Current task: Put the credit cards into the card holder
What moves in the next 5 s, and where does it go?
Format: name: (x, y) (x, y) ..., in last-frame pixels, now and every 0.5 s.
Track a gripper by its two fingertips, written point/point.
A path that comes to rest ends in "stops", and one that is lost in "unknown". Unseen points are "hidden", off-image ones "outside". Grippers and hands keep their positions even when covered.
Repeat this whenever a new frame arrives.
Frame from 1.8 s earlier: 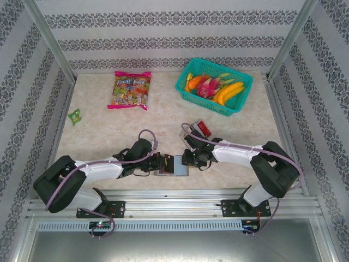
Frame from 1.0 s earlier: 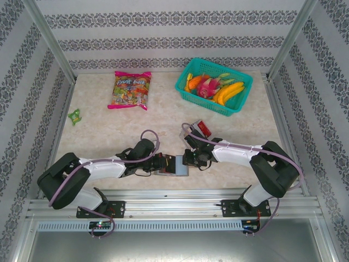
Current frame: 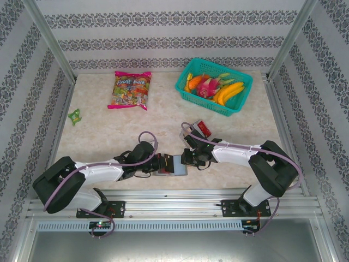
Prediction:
black credit card: (168, 163) (169, 164) (169, 164) (170, 164) (174, 165) (175, 165) (178, 165) stops
robot's left gripper: (166, 163)/(166, 163) (168, 164)/(169, 164) (168, 165)/(168, 165) (168, 166)/(168, 166) (171, 165)/(172, 165) (169, 167)/(171, 167) (173, 167)/(174, 167) (170, 166)/(175, 165) (165, 143)/(174, 140) (175, 137)/(182, 132) (177, 136)/(184, 131)
robot's right gripper: (183, 162)/(187, 163) (183, 162)/(187, 163) (183, 162)/(187, 163) (183, 162)/(187, 163) (183, 162)/(187, 163) (183, 162)/(187, 163) (183, 162)/(187, 163) (185, 162)/(190, 163) (193, 138)/(199, 138) (191, 137)/(196, 135) (190, 136)/(195, 134)

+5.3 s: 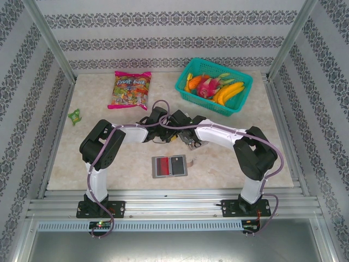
robot's left gripper: (177, 136)/(184, 131) (177, 136)/(184, 131) (176, 135)/(183, 130) (169, 131)/(177, 127) (152, 147)/(161, 143) (148, 159)/(157, 155) (150, 164)/(159, 160) stops
robot's right gripper: (192, 136)/(196, 133) (195, 133)/(197, 132) (195, 132)/(195, 132) (194, 128)/(195, 128) (187, 149)/(188, 149) (187, 157)/(188, 157) stops

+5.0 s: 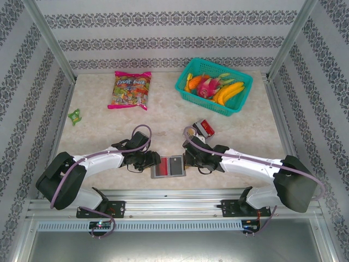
black credit card: (176, 166) (173, 166) (171, 165) (166, 166) (161, 167) stops
gold credit card with black stripe: (187, 160) (183, 159) (177, 157) (175, 159) (173, 162) (171, 165) (172, 165) (169, 166) (167, 166) (165, 166) (164, 166)
robot's left gripper: (151, 166)/(159, 163) (151, 166)/(159, 163) (151, 166)/(158, 163) (141, 160)/(151, 156) (147, 167)/(156, 164) (150, 168)/(157, 165) (150, 168)/(157, 165) (150, 168)/(156, 166) (150, 168)/(155, 166) stops
robot's right gripper: (189, 158)/(189, 158) (184, 158)/(185, 158) (179, 155)/(179, 155) (171, 157)/(171, 157) (176, 159)/(176, 159) (174, 163)/(175, 163) (176, 163)/(176, 163) (174, 165)/(175, 165) (171, 164)/(171, 164) (168, 165)/(168, 165) (165, 163)/(166, 164)

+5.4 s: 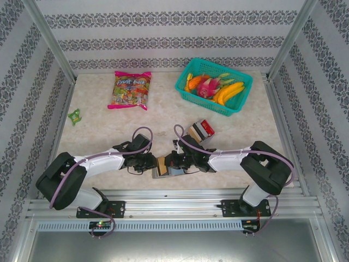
gold credit card with black stripe: (162, 165) (168, 165) (173, 165) (175, 164) (176, 163) (174, 164) (173, 164) (173, 164) (171, 165) stops
robot's right gripper: (164, 164)/(164, 164) (171, 160)/(172, 160) (175, 163)/(175, 163) (175, 163)/(175, 163) (176, 162)/(177, 162) (175, 162)/(176, 162) (176, 161)/(176, 161) (176, 163)/(176, 163) (175, 165)/(175, 165) stops

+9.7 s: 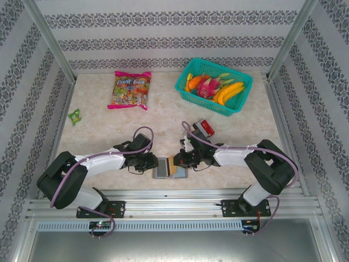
gold credit card with black stripe: (172, 165) (171, 164) (170, 163) (169, 165) (168, 167) (167, 167) (165, 168) (162, 169) (161, 168) stops
robot's left gripper: (153, 167)/(157, 165) (153, 167)/(157, 165) (153, 167)/(157, 165) (153, 167)/(157, 165) (153, 167)/(157, 165) (153, 166)/(157, 165) (153, 167)/(157, 165) (151, 167)/(156, 165) (149, 168)/(155, 166) (146, 165)/(153, 162) (151, 149)/(159, 146)
robot's right gripper: (173, 164)/(173, 164) (169, 165)/(169, 165) (168, 163)/(169, 163) (172, 166)/(173, 166) (170, 165)/(171, 165) (166, 166)/(167, 166) (170, 167)/(172, 167) (166, 168)/(167, 168) (163, 167)/(164, 167) (164, 162)/(168, 163) (194, 137)/(199, 136)

